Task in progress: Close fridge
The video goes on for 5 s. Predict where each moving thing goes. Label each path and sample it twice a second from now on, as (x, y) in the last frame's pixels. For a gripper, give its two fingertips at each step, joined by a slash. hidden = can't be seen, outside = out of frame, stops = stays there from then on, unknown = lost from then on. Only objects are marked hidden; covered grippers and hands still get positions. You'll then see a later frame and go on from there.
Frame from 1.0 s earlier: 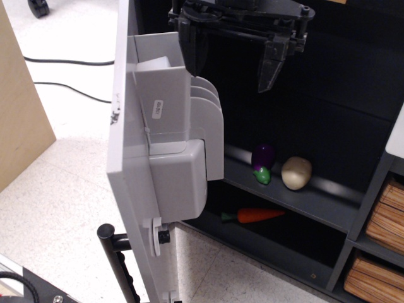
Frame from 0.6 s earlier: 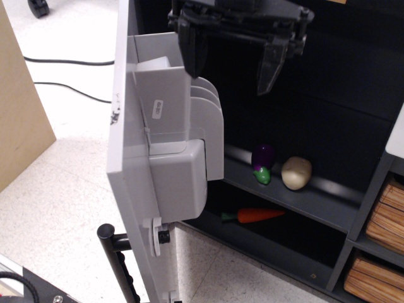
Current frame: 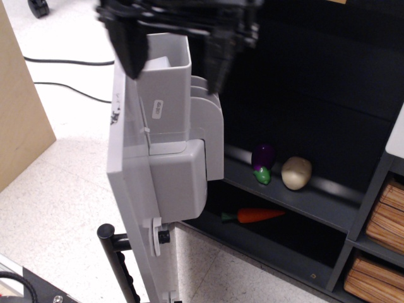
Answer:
gray fridge door: (157, 151) (159, 151) (170, 150) (217, 147) (246, 138) (247, 138) (250, 135) (256, 128) (261, 121) (262, 117) (262, 117)
black robot gripper: (134, 79)/(211, 94) (99, 83)/(175, 97) (117, 107)/(193, 113) (219, 89)/(294, 93) (267, 69)/(357, 70) (192, 134)/(261, 149) (211, 145)/(271, 162) (257, 137)/(312, 154) (285, 128)/(336, 143) (293, 124)/(346, 139) (269, 142)/(323, 160)

